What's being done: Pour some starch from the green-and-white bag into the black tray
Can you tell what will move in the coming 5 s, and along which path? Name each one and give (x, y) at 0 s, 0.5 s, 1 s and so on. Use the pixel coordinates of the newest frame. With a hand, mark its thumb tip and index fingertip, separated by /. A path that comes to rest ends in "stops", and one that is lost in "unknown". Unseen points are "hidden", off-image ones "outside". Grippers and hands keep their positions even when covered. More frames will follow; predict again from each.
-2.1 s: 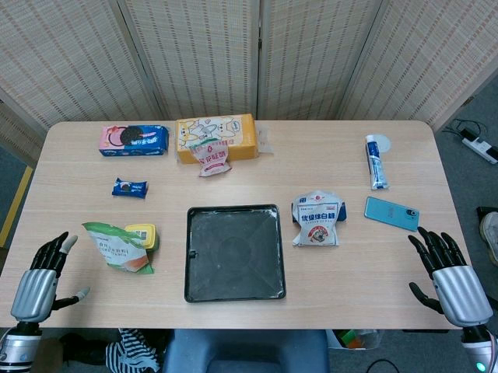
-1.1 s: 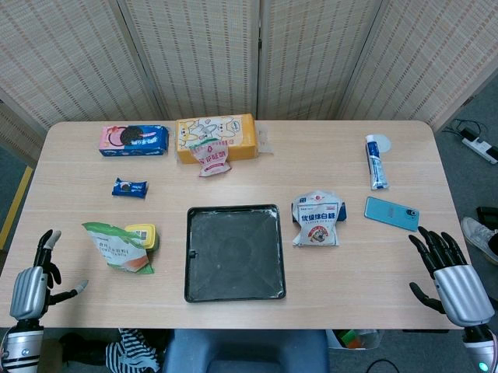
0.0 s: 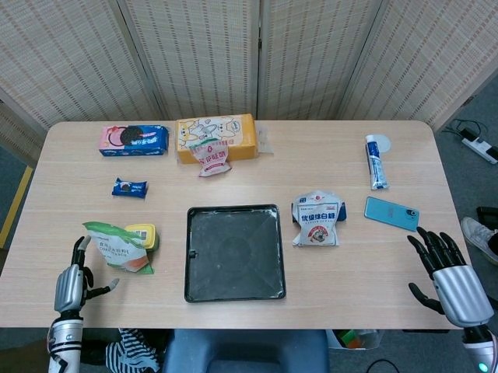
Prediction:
left robot hand: (118, 280)/(89, 237) (120, 275)/(89, 235) (126, 277)/(93, 238) (131, 277)/(101, 236) (127, 273)/(98, 232) (120, 271)/(92, 229) (118, 274)/(92, 232) (125, 279)/(98, 237) (129, 280)/(103, 239) (132, 278)/(104, 237) (131, 276)/(102, 235)

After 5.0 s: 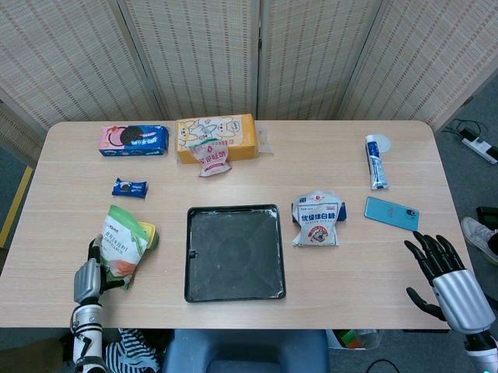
green-and-white starch bag: (122, 246) (121, 248) (117, 255) (115, 253) (124, 249) (150, 239) (174, 230) (193, 236) (197, 239) (202, 244) (204, 248)
left robot hand: (131, 276)/(102, 235) (127, 277)/(102, 240) (122, 277)/(106, 252) (117, 278)/(102, 251) (122, 276)/(109, 246) (142, 266)/(133, 235) (163, 258)/(158, 226) (179, 261)/(180, 231) (185, 264)/(190, 238) (189, 268)/(197, 245) (194, 272)/(202, 252)

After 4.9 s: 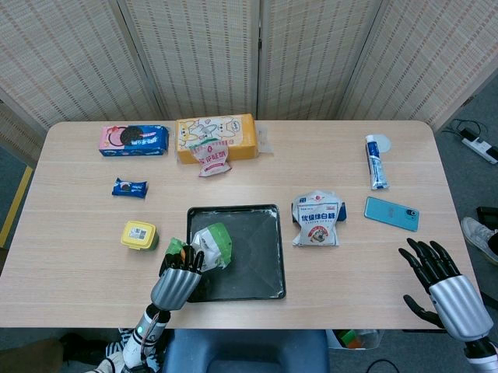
green-and-white starch bag: (205, 249) (208, 253) (213, 258) (206, 248) (180, 239) (142, 245) (129, 253) (137, 257) stops
left robot hand: (194, 273)/(202, 252) (198, 277)/(209, 258) (203, 281)/(215, 263) (194, 272)/(203, 251) (168, 265)/(166, 235) (143, 272)/(130, 243) (131, 278)/(115, 251) (139, 282)/(125, 252) (139, 284)/(126, 251) (133, 288)/(120, 252) (126, 291)/(109, 246)

